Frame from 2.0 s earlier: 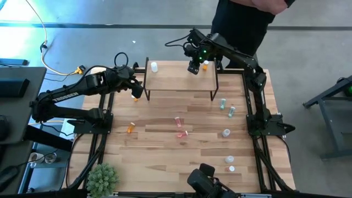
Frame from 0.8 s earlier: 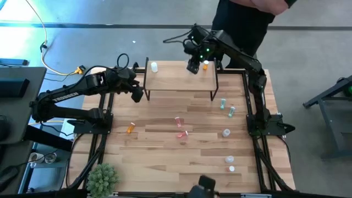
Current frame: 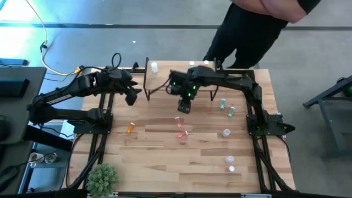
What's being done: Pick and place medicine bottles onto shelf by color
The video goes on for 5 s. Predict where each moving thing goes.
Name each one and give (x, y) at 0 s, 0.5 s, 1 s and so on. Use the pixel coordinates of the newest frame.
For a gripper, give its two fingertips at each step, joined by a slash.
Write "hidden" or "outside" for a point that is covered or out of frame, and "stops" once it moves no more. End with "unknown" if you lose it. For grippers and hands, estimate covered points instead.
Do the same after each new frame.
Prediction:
pink medicine bottle with white cap: (178, 122) (178, 122) hidden hidden hidden hidden hidden (170, 118) (164, 109) (157, 101) (160, 95)
robot's left gripper: (138, 84)/(142, 90) (138, 84)/(141, 90) (136, 86)/(139, 92) (134, 87)/(138, 93) (134, 87)/(138, 93) (133, 86)/(137, 92) (133, 89)/(137, 96) (131, 93)/(133, 100) (137, 92)/(137, 100) (144, 88)/(144, 96) (154, 83)/(154, 91)
robot's right gripper: (181, 107)/(183, 102) (184, 127)/(186, 121) (180, 132)/(183, 128) (176, 125)/(182, 122) (178, 125)/(184, 122) (177, 126)/(182, 122) (179, 126)/(181, 124) (170, 123)/(171, 122) (160, 119)/(161, 117) (159, 106)/(160, 103) (162, 98)/(163, 95)

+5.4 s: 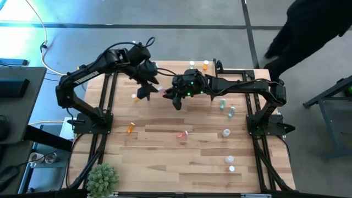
pink medicine bottle with white cap: (162, 91) (162, 90) (162, 91) (162, 89) (159, 81) (157, 72) (158, 58) (162, 51) (167, 53) hidden hidden
robot's left gripper: (159, 85)/(158, 92) (161, 86)/(161, 93) (161, 89)/(161, 93) (161, 89)/(161, 93) (160, 84)/(160, 88) (156, 74)/(157, 78) (154, 56)/(156, 60) (159, 45)/(161, 49) (167, 56)/(169, 59) (165, 62)/(167, 65) (167, 63)/(169, 67)
robot's right gripper: (163, 96)/(164, 94) (164, 96)/(165, 94) (164, 96)/(165, 93) (164, 96)/(165, 93) (168, 92)/(169, 87) (179, 73)/(181, 68) (184, 66)/(188, 61) (188, 63)/(192, 58) (190, 65)/(193, 61) stops

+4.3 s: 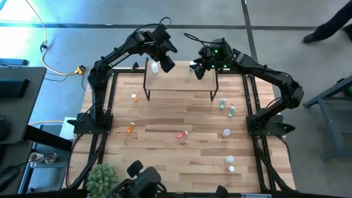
robot's left gripper: (167, 60)/(169, 63) (168, 64)/(169, 67) (167, 63)/(169, 66) (168, 64)/(170, 67) (168, 66)/(170, 70) (169, 67)/(171, 70) (169, 67)/(171, 71) (169, 67)/(171, 71) (166, 67)/(168, 72) stops

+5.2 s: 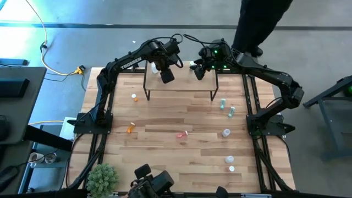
robot's left gripper: (165, 69)/(166, 74) (161, 71)/(163, 76) (157, 72)/(159, 77) (161, 77)/(163, 82) (163, 66)/(166, 71) (166, 64)/(169, 70) (164, 69)/(167, 75) (164, 72)/(166, 77) (165, 74)/(166, 77) (166, 78)/(166, 81) (169, 76)/(169, 80)
robot's right gripper: (190, 67)/(194, 63) (190, 67)/(194, 63) (190, 67)/(194, 63) (190, 67)/(194, 63) (191, 68)/(194, 63) (191, 68)/(194, 63) (191, 68)/(194, 63) (191, 68)/(194, 63) (191, 68)/(194, 63) (189, 70)/(192, 67) (188, 74)/(191, 71)

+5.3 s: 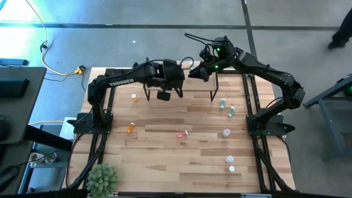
pink medicine bottle with white cap: hidden hidden (195, 96) (195, 98) (195, 99) (195, 99) (194, 98) (190, 92) (191, 72) (189, 60) (180, 61)
robot's left gripper: (172, 78)/(171, 82) (181, 84)/(179, 88) (188, 93)/(186, 95) (191, 94)/(189, 96) (192, 94)/(189, 96) (192, 94)/(190, 96) (192, 90)/(189, 96) (188, 88)/(186, 96) (182, 79)/(183, 87) (174, 64)/(176, 71) (167, 60)/(169, 66)
robot's right gripper: (188, 76)/(189, 73) (192, 84)/(193, 82) (193, 93)/(194, 92) (194, 100)/(194, 100) (194, 101)/(195, 101) (194, 101)/(194, 101) (194, 101)/(194, 101) (192, 91)/(193, 91) (193, 79)/(194, 78) (191, 67)/(192, 65) (182, 66)/(183, 64)

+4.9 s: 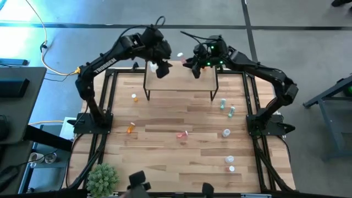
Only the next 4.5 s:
pink medicine bottle with white cap: (182, 58) (173, 73) (169, 81) (167, 80) (168, 79) (168, 78) (168, 77) (168, 77) hidden hidden
robot's left gripper: (170, 59)/(172, 66) (165, 68)/(165, 73) (166, 72)/(167, 76) (166, 73)/(168, 77) (165, 75)/(166, 79) (166, 75)/(166, 78) (166, 75)/(167, 77) (164, 70)/(165, 73) (158, 63)/(160, 66) (161, 58)/(163, 61)
robot's right gripper: (183, 65)/(184, 62) (175, 79)/(176, 76) (171, 87)/(172, 84) (169, 86)/(170, 84) (169, 84)/(169, 81) (169, 84)/(170, 82) (169, 84)/(170, 82) (169, 83)/(171, 79) (179, 67)/(182, 63) (190, 59)/(194, 56)

